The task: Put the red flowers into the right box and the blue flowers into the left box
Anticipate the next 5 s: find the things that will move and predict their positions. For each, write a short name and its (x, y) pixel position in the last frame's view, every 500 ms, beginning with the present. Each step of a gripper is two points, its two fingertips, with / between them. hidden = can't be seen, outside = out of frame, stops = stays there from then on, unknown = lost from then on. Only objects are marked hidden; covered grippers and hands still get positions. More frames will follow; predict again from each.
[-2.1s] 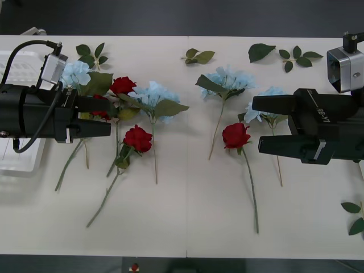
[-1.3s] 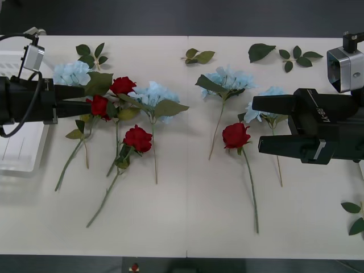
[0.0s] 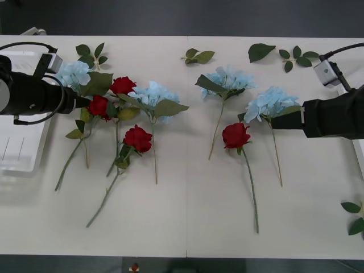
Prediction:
blue hydrangea flower: (271, 117) (271, 117) (271, 117) (271, 117) (269, 119) (268, 117) (268, 116) (268, 105) (271, 78) (279, 60) (269, 81)
blue hydrangea flower: (80, 91) (80, 91) (80, 91) (80, 91) (86, 90) (84, 86) (83, 82) (79, 82) (74, 86) stops
red rose with leafy stem: (87, 127) (87, 127) (87, 127) (87, 127) (84, 125) (83, 123) stops
robot's left gripper: (87, 102)/(60, 98) (85, 113)/(58, 103) (98, 122)/(72, 112) (95, 124)/(81, 119) (88, 120)/(87, 119) (69, 93)/(69, 93) (66, 94)/(66, 94) (87, 97)/(62, 91) (76, 102)/(48, 97) (69, 102)/(41, 98) (81, 105)/(54, 102)
robot's right gripper: (273, 123)/(296, 125) (272, 116)/(301, 115) (265, 128)/(294, 127) (261, 130)/(289, 131) (261, 137)/(282, 137) (271, 137)/(271, 137) (269, 137)/(269, 137) (266, 131)/(267, 131) (261, 101)/(261, 101) (261, 89)/(261, 89) (244, 106)/(244, 105)

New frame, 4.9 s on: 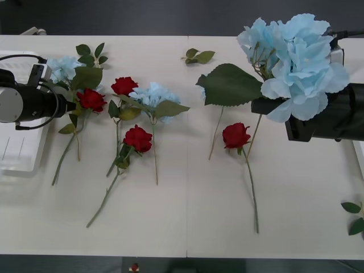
blue hydrangea flower: (277, 78) (237, 93) (214, 88) (204, 86) (204, 86) (204, 86) (202, 76) (145, 59) (52, 41) hidden hidden
robot's left gripper: (74, 106)/(47, 102) (111, 105)/(87, 96) (111, 140)/(102, 119) (161, 183)/(162, 155) (205, 185)/(202, 156) (210, 170)/(208, 161) (208, 163)/(208, 163) (178, 140)/(178, 139) (60, 104)/(60, 104) outside outside
robot's right gripper: (251, 103)/(251, 103) (214, 116)/(214, 116) (185, 112)/(185, 112) (185, 111)/(185, 111) (185, 111)/(185, 111) (185, 111)/(185, 111) (185, 111)/(185, 110) (183, 124)/(186, 101) (206, 133)/(210, 114) (251, 157)/(269, 147) (245, 157)/(273, 151)

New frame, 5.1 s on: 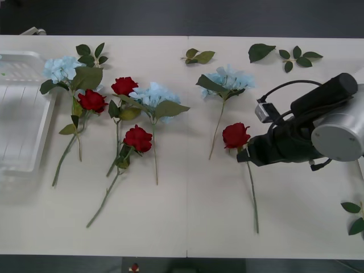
red rose with bare stem: (242, 154) (243, 152) (244, 151) (243, 150) (269, 138) (329, 106) hidden hidden hidden hidden hidden
blue hydrangea flower: (73, 86) (73, 86) (73, 86) (73, 86) (73, 86) (73, 86) (76, 86) (76, 86) (72, 77) (67, 67) (69, 71)
red rose with leafy stem: (81, 121) (81, 121) (81, 121) (81, 121) (81, 121) (81, 121) (82, 122) (82, 123) (83, 115) (83, 107) (90, 113)
robot's left gripper: outside outside (12, 125)/outside (64, 114)/(41, 110) (75, 106)/(48, 104) (66, 92)/(38, 89) (82, 95)/(56, 93) (87, 100)/(70, 100) (84, 100)/(83, 100) (79, 89)/(78, 89) (72, 77)/(71, 77)
robot's right gripper: (239, 158)/(268, 153) (233, 155)/(261, 152) (235, 151)/(252, 149) (242, 149)/(242, 149) (263, 142)/(263, 142) (326, 108)/(326, 108) outside outside outside outside (332, 98)/outside

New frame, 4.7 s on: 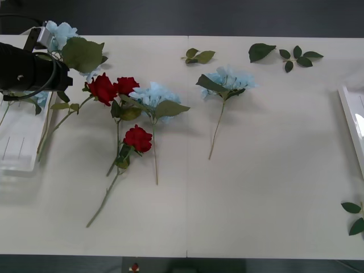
blue hydrangea flower: (65, 63) (72, 77) (79, 92) (75, 100) (75, 100) (76, 101) (77, 102) (79, 103) (47, 81) (15, 58) (9, 82)
blue hydrangea flower: (225, 94) (225, 94) (225, 94) (225, 94) (225, 94) (224, 89) (223, 79) (222, 69) (228, 62) (234, 55) (222, 65)
red rose with leafy stem: (84, 104) (94, 120) (105, 135) (107, 138) stops
robot's left gripper: (71, 81)/(70, 81) (75, 76)/(74, 76) (88, 75)/(72, 75) (82, 81)/(50, 81) (69, 91)/(40, 83) (84, 108)/(57, 98) (90, 120)/(67, 110) (83, 118)/(81, 117) (74, 101)/(73, 101) (11, 79)/(10, 79) outside
robot's right gripper: outside (308, 100)/(342, 99) (228, 107)/(258, 112) (212, 103)/(240, 109) (207, 107)/(234, 113) (216, 106)/(227, 108) (217, 108)/(218, 108) (221, 85)/(222, 85) (229, 77)/(230, 77) (231, 75)/(231, 75) (219, 88)/(219, 88)

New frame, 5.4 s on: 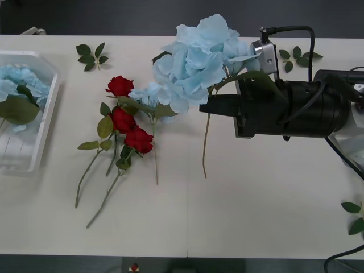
blue hydrangea flower: (208, 75) (199, 76) (197, 75) (197, 73) (197, 73) (197, 72) (198, 70) (167, 61) (80, 41) (27, 51) (1, 61)
robot's left gripper: outside (6, 113)/outside (99, 125)/(91, 110) (160, 138)/(156, 117) (193, 185)/(191, 160) (213, 168)/(209, 155) (210, 156)/(210, 156) (184, 143)/(184, 143) (89, 115)/(89, 115) outside outside
robot's right gripper: (199, 101)/(199, 101) (191, 105)/(191, 105) (187, 103)/(187, 102) (187, 102)/(187, 102) (187, 102)/(187, 102) (187, 100)/(187, 100) (187, 100)/(187, 100) (186, 108)/(189, 94) (187, 111)/(193, 91) (229, 105)/(229, 85) (287, 114)/(274, 93)

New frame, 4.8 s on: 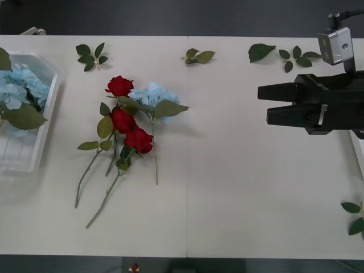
blue hydrangea flower: (1, 61) hidden (2, 87) stops
robot's left gripper: outside outside outside outside (85, 131)/(73, 117) (96, 133)/(83, 117) (108, 141)/(95, 125) (107, 143)/(94, 129) (115, 138)/(107, 129) (116, 137)/(110, 129) (112, 134)/(111, 134)
robot's right gripper: (265, 112)/(257, 92) (315, 115)/(298, 91) (331, 124)/(312, 93) (331, 125)/(312, 94) stops

